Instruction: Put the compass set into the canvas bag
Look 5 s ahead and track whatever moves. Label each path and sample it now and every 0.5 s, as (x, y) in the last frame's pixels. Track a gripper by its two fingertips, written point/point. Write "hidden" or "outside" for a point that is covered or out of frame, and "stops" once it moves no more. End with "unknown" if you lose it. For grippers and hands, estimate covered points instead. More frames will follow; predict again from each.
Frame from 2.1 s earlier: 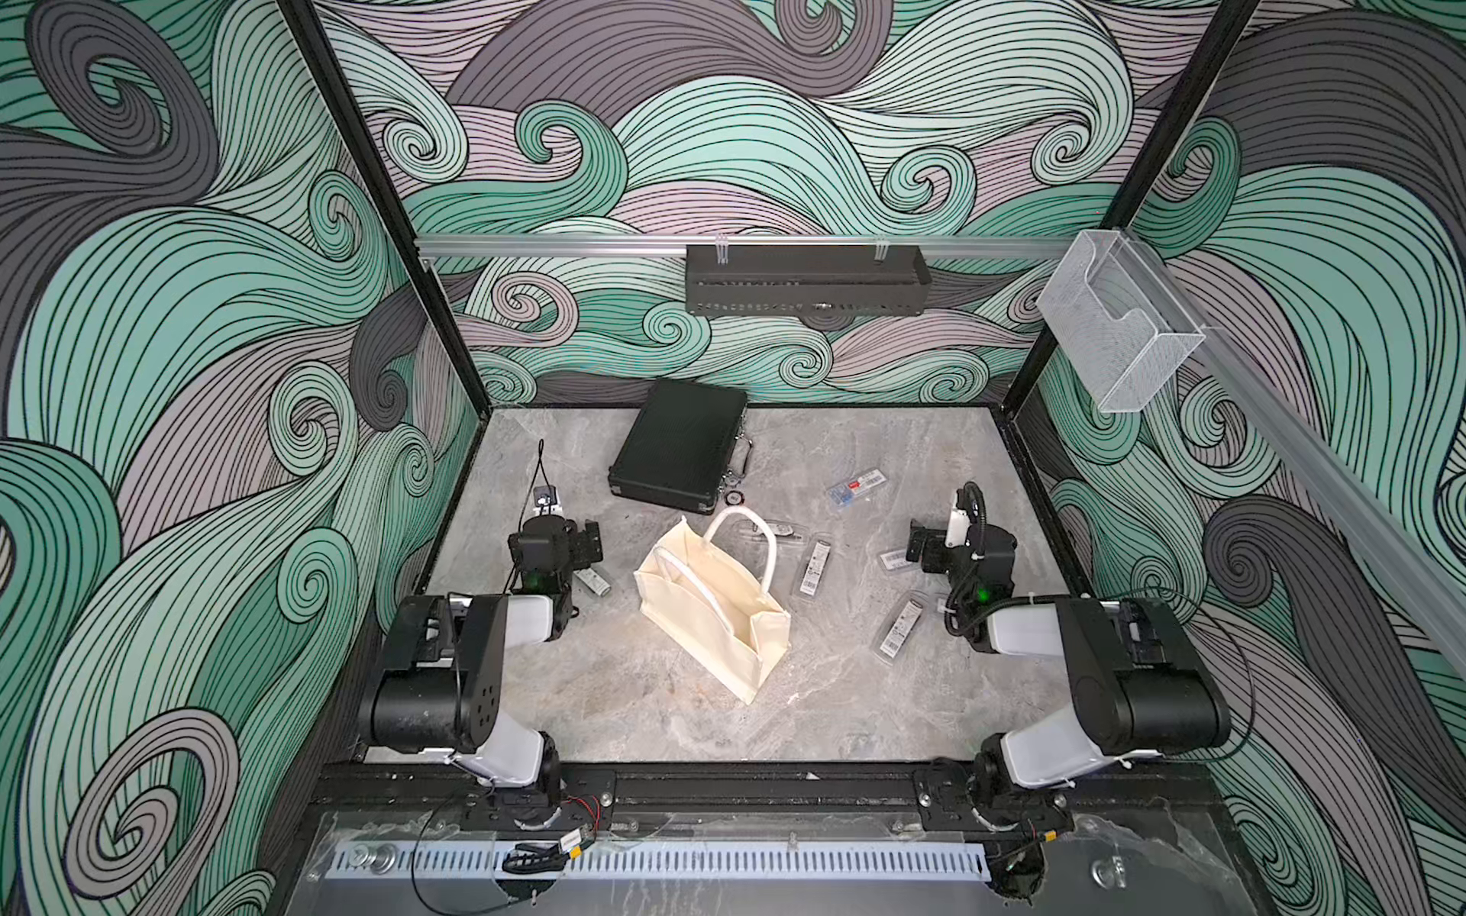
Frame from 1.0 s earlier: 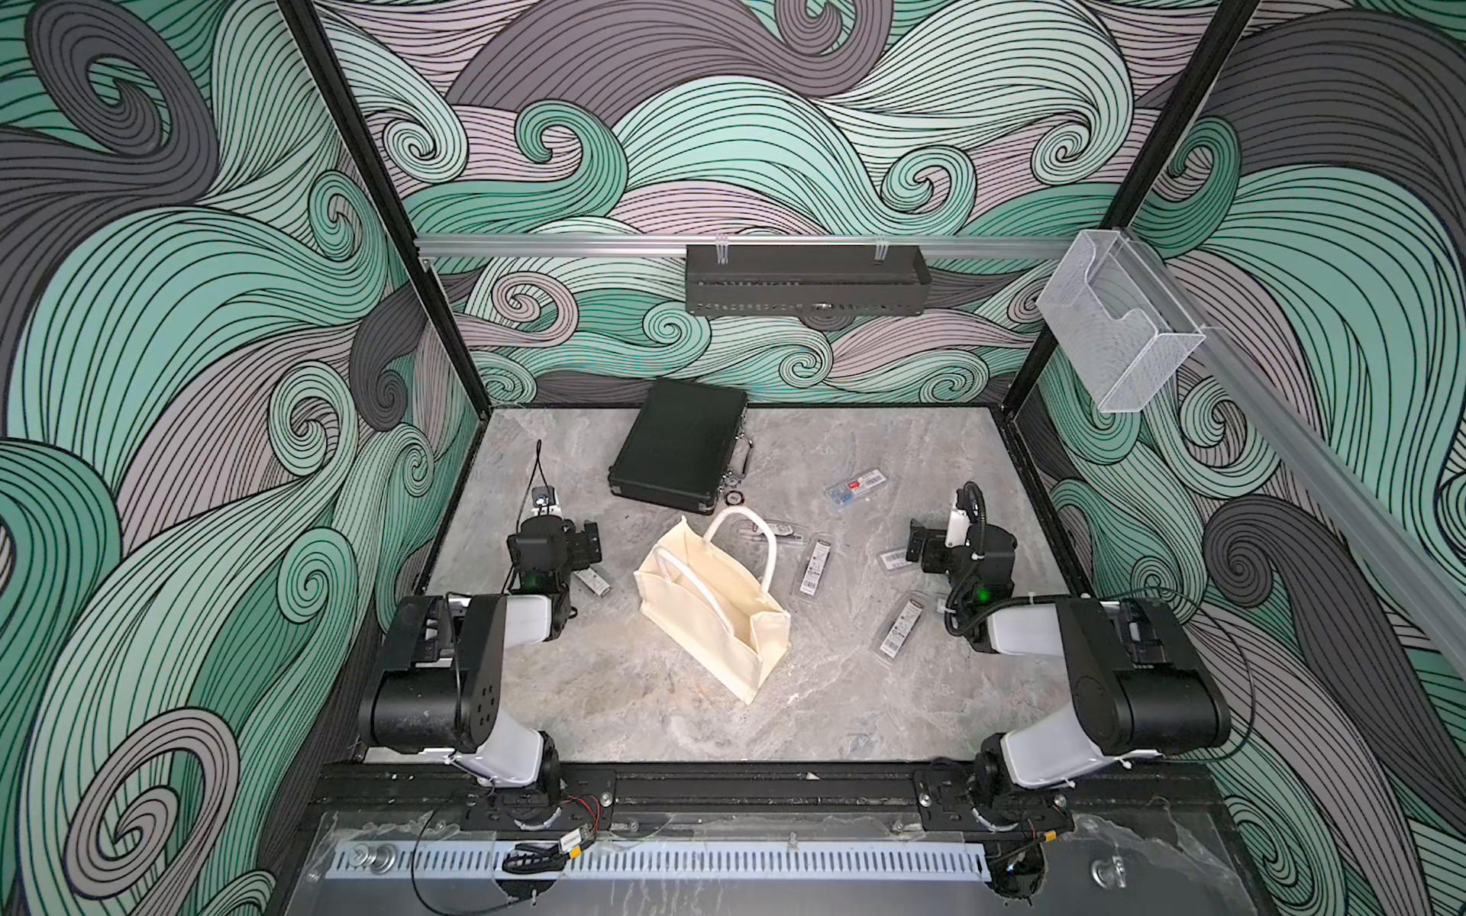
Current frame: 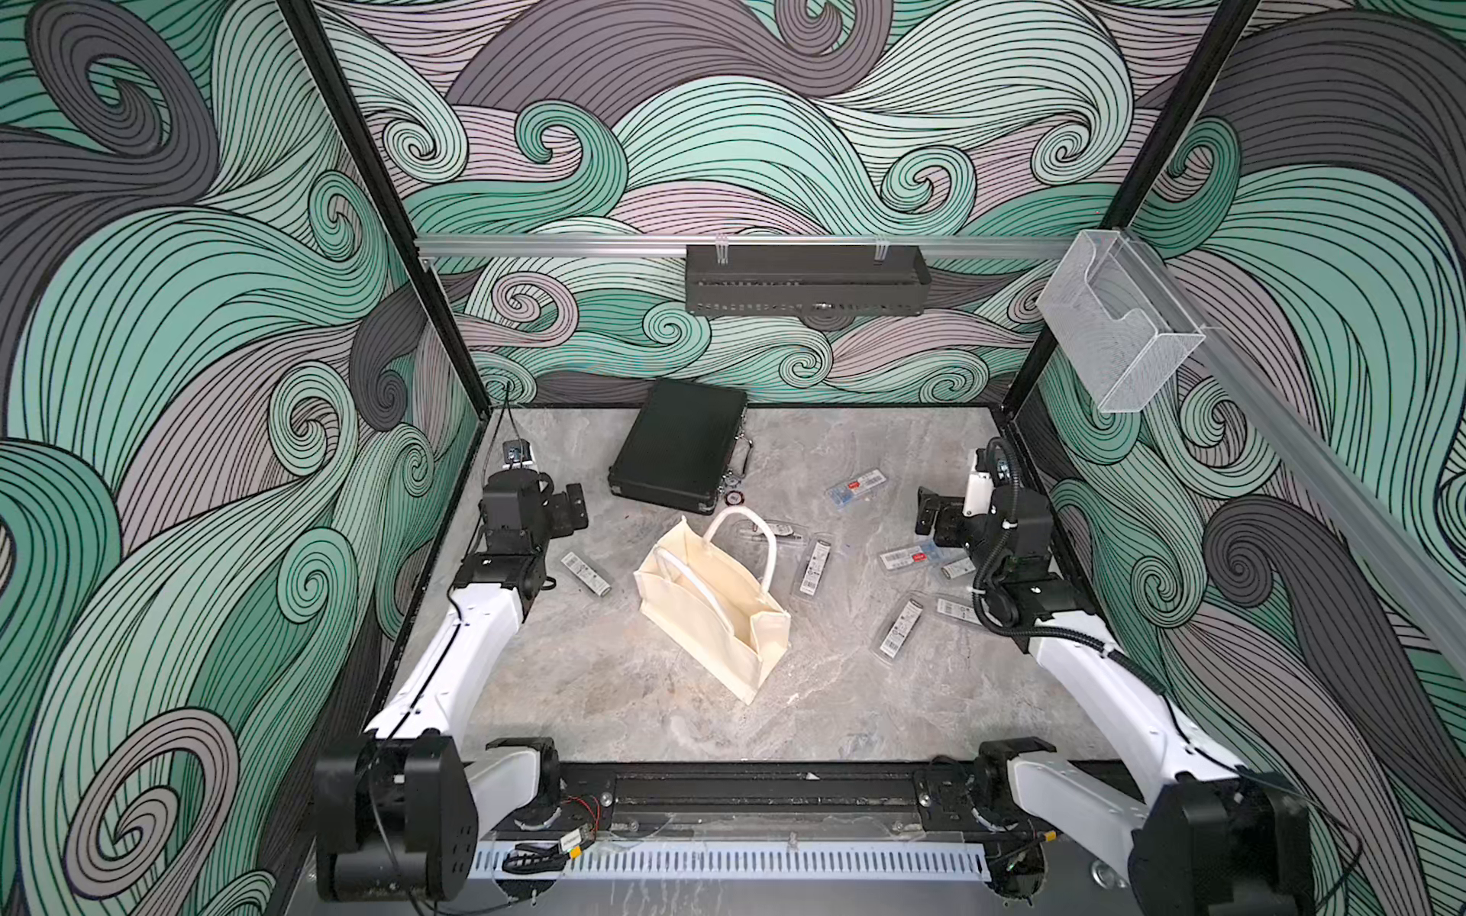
clear compass set case: (900, 627) (900, 627) (900, 627) (900, 627) (899, 628) (895, 629) (886, 598) (848, 525) (763, 492) (706, 523) (708, 561)
robot's left gripper: (510, 499)/(570, 488) (513, 518)/(572, 497) (530, 546)/(584, 520) (533, 547)/(586, 520) (533, 554)/(585, 525) (533, 559)/(586, 530) (535, 560)/(587, 529) (540, 550)/(590, 520) (547, 540)/(596, 508) stops
robot's right gripper: (919, 490)/(979, 493) (903, 545)/(955, 559) (884, 609)/(936, 627) (880, 624)/(928, 644) (876, 620)/(914, 638) (876, 619)/(905, 630) (873, 615)/(900, 622) (841, 499)/(867, 500) (740, 505)/(764, 487) (693, 531)/(715, 510) (695, 567)/(715, 546)

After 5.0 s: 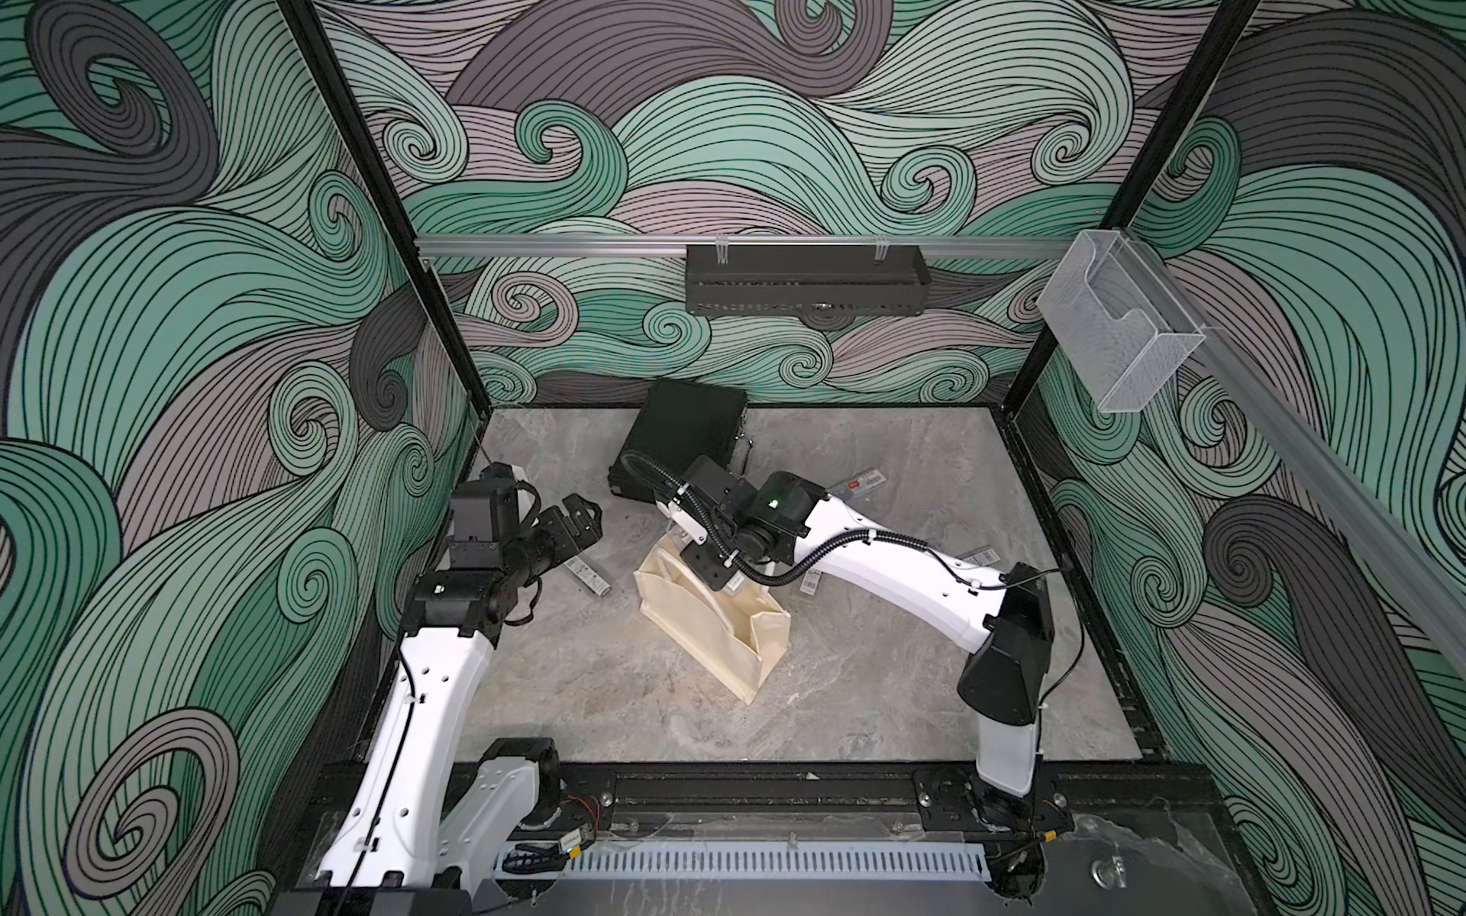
clear compass set case: (708, 561) (726, 589) (724, 602) hidden hidden hidden hidden hidden hidden hidden hidden
robot's left gripper: (550, 540)/(599, 510) (551, 543)/(600, 514) (551, 548)/(600, 519) (552, 551)/(601, 521) (553, 554)/(601, 523) (553, 555)/(601, 524) (555, 564)/(603, 533) stops
robot's right gripper: (695, 567)/(715, 546) (707, 592)/(727, 573) (706, 605)/(732, 582) (707, 551)/(745, 521) (779, 475)/(829, 456) (944, 555)/(995, 581) (969, 587)/(996, 636) (967, 591)/(984, 639) (964, 596)/(978, 633) (947, 602)/(962, 629) (938, 603)/(957, 633)

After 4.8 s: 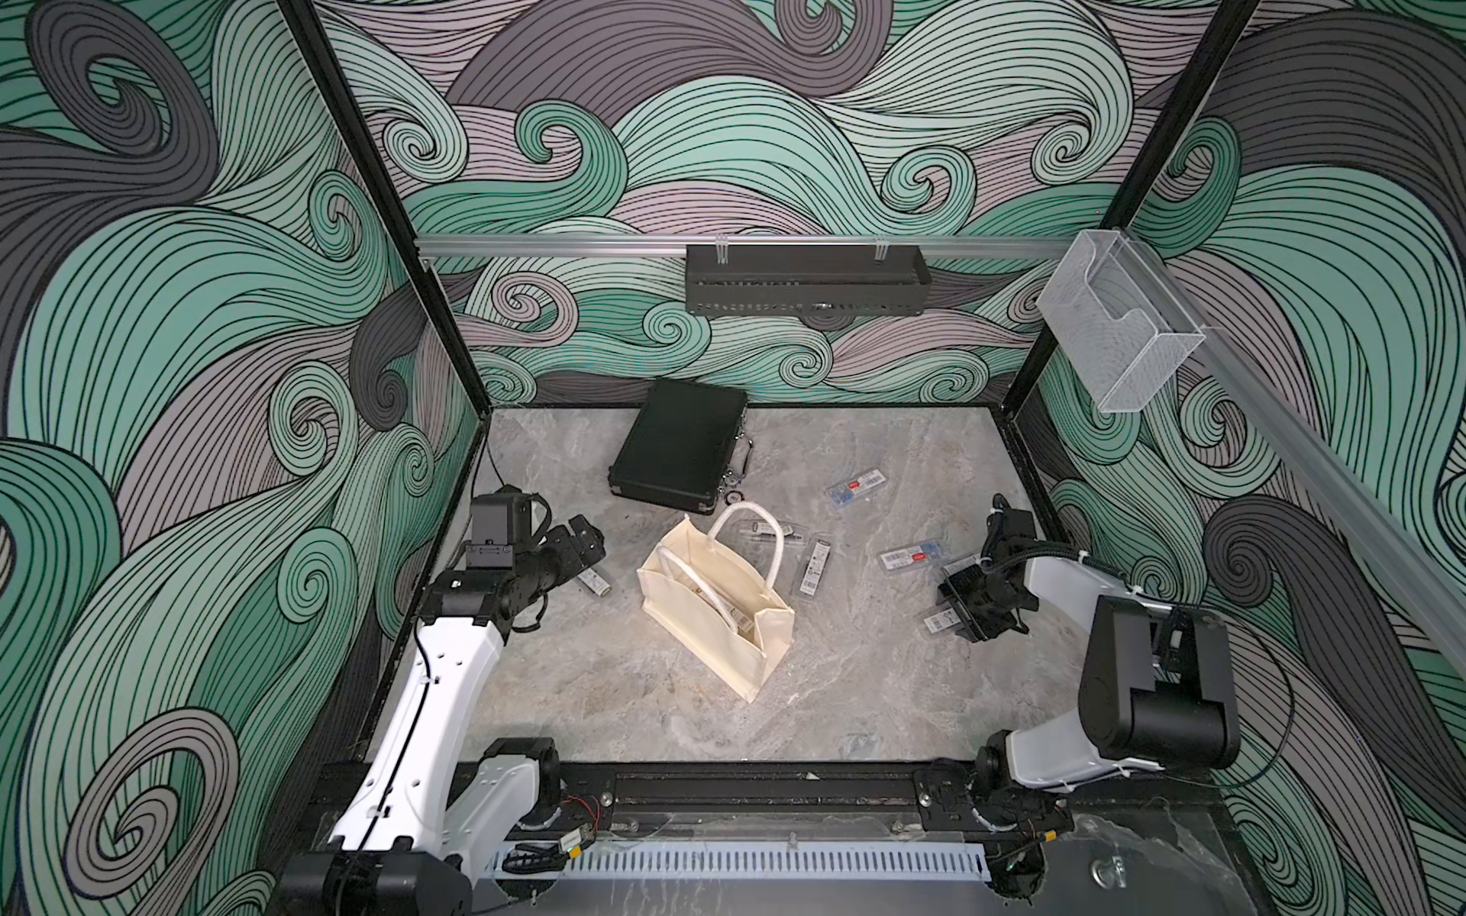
clear compass set case: (953, 614) (953, 612) (947, 594) (916, 548) (805, 485) (718, 507) (755, 463) (713, 503) (717, 545) (724, 579) hidden
robot's left gripper: (553, 567)/(601, 536) (552, 567)/(601, 536) (552, 567)/(601, 535) (553, 567)/(602, 536) (556, 566)/(604, 535) (554, 568)/(603, 537) (553, 569)/(602, 537) (553, 569)/(602, 537) (553, 568)/(602, 537) (550, 572)/(600, 540) (534, 592)/(587, 558)
robot's right gripper: (940, 605)/(957, 633) (939, 607)/(956, 632) (946, 602)/(965, 625) (900, 539)/(924, 552) (783, 488)/(809, 480) (704, 519)/(726, 500) (748, 472)/(774, 454) (704, 515)/(726, 495) (708, 567)/(728, 548) (720, 599)/(739, 581) (721, 601)/(748, 578)

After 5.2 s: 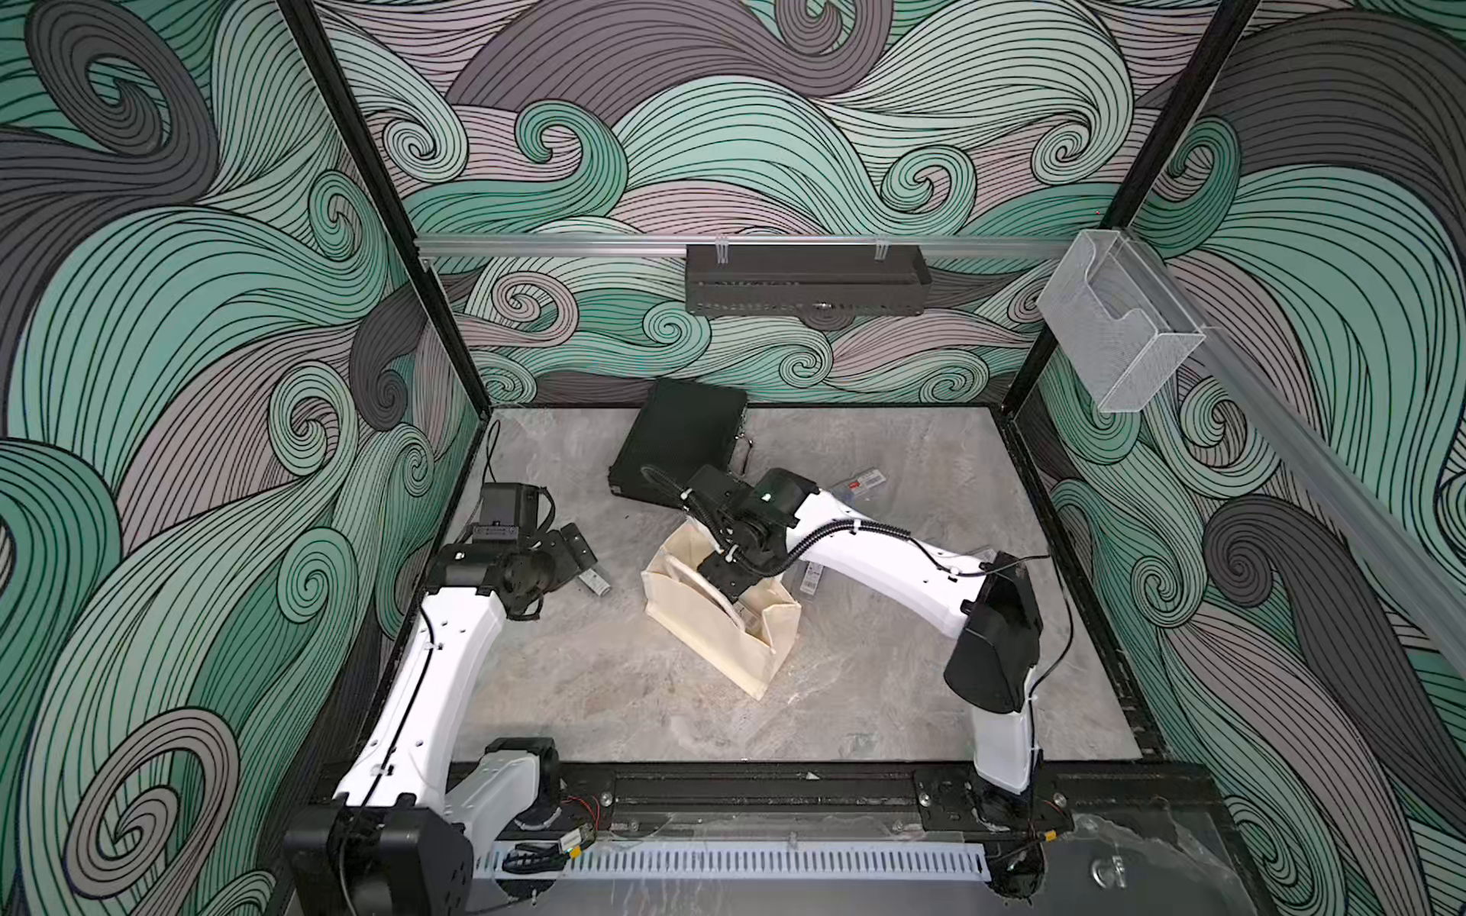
robot's left gripper: (535, 588)/(586, 553) (548, 588)/(590, 556) (562, 582)/(600, 554) (569, 589)/(604, 563) (578, 593)/(605, 574) (582, 589)/(604, 574) (587, 545)/(612, 534) (620, 504)/(648, 509) (667, 502)/(687, 522) (692, 519)/(705, 545) (708, 543)/(716, 571)
robot's right gripper: (719, 591)/(753, 562) (741, 529)/(785, 497) (824, 529)/(876, 509) (837, 541)/(889, 525) (835, 546)/(887, 531) (834, 546)/(886, 532) (833, 546)/(885, 532) (834, 546)/(886, 532) (834, 544)/(887, 530) (832, 542)/(884, 529) (848, 530)/(902, 528)

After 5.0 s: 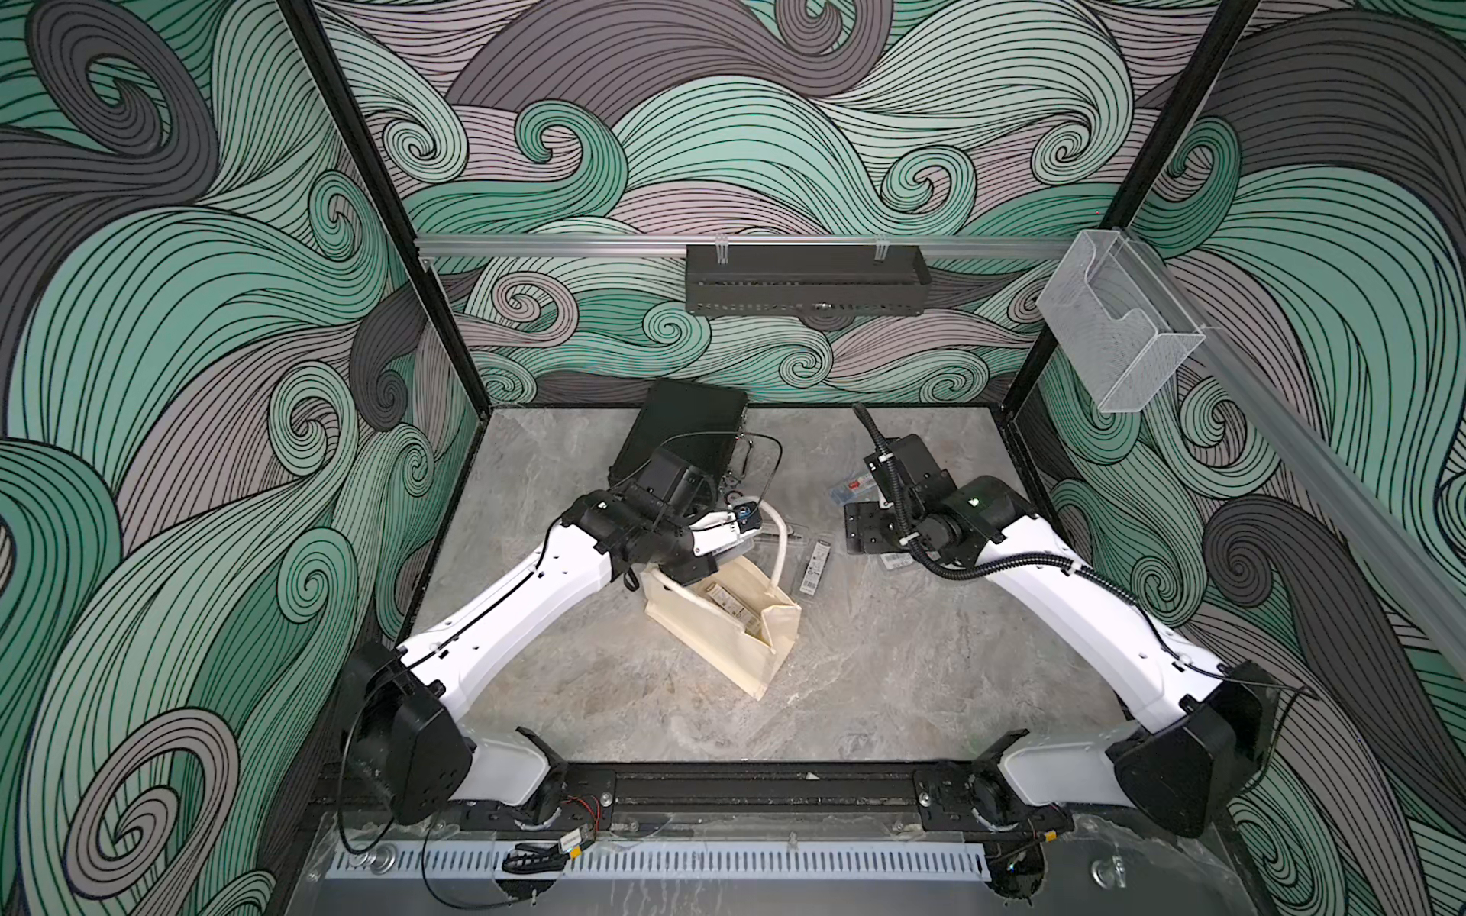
clear compass set case: (816, 568) (816, 568) (816, 568) (816, 568) (816, 568) (816, 568) (816, 568) (825, 568) (836, 534) (809, 463) (707, 526)
robot's left gripper: (707, 541)/(715, 569) (719, 568)/(723, 597) (714, 570)/(717, 605) (712, 539)/(720, 587) (669, 487)/(702, 533) (589, 481)/(646, 492) (581, 508)/(637, 510) (579, 513)/(635, 510) (570, 519)/(623, 507) (568, 545)/(612, 518) (576, 548)/(618, 520)
robot's right gripper: (848, 529)/(902, 527) (847, 537)/(901, 537) (844, 546)/(896, 547) (840, 551)/(891, 553) (812, 556)/(861, 561) (798, 569)/(842, 574) (796, 572)/(834, 577) (805, 575)/(831, 580) (818, 538)/(844, 542) (791, 481)/(817, 474) (686, 542)/(708, 521)

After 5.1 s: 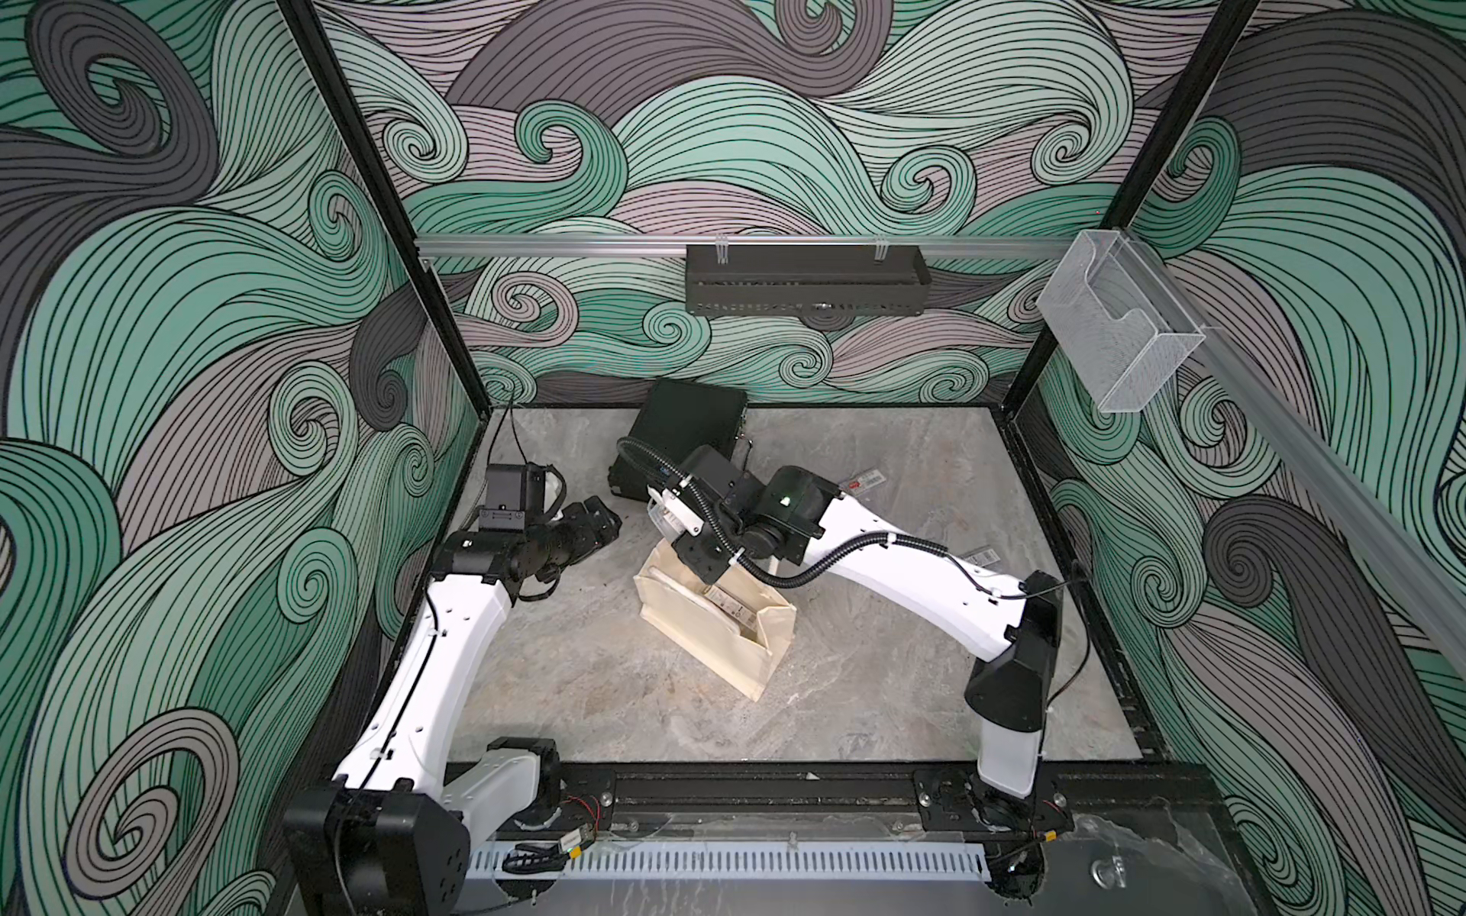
clear compass set case: (687, 538) (707, 576) (719, 592) stops
clear compass set case: (969, 563) (969, 563) hidden hidden hidden (969, 563) (969, 563) (969, 563) (971, 568) (971, 568) (957, 536)
robot's right gripper: (684, 555)/(705, 533) (703, 585)/(723, 563) (714, 605)/(734, 584) (709, 585)/(742, 552) (828, 470)/(884, 457) (981, 555)/(1025, 590) (968, 551)/(1000, 585) (960, 548)/(989, 578) (963, 558)/(986, 582) (963, 567)/(982, 586) (936, 513)/(958, 528)

